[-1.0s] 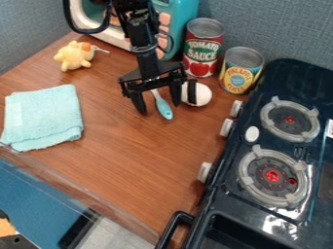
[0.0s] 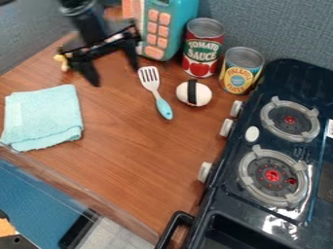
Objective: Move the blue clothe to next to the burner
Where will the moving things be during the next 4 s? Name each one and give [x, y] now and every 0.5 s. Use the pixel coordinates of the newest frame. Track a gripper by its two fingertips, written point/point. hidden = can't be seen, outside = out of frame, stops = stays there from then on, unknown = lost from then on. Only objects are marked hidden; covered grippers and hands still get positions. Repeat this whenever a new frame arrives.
light blue cloth: [43, 117] [43, 117] [43, 117] [60, 117] [104, 135] [148, 153] [164, 179] [168, 168] [188, 154]
white spatula with blue handle: [155, 92] [155, 92] [155, 92] [156, 92] [159, 93] [162, 94] [163, 96] stops
black robot gripper: [97, 86]/[136, 71] [38, 109]/[74, 90] [26, 125]/[59, 108] [44, 125]/[78, 111] [87, 141]/[123, 132] [131, 156]/[168, 152] [146, 179]/[188, 179] [140, 140]/[186, 136] [140, 121]/[187, 114]

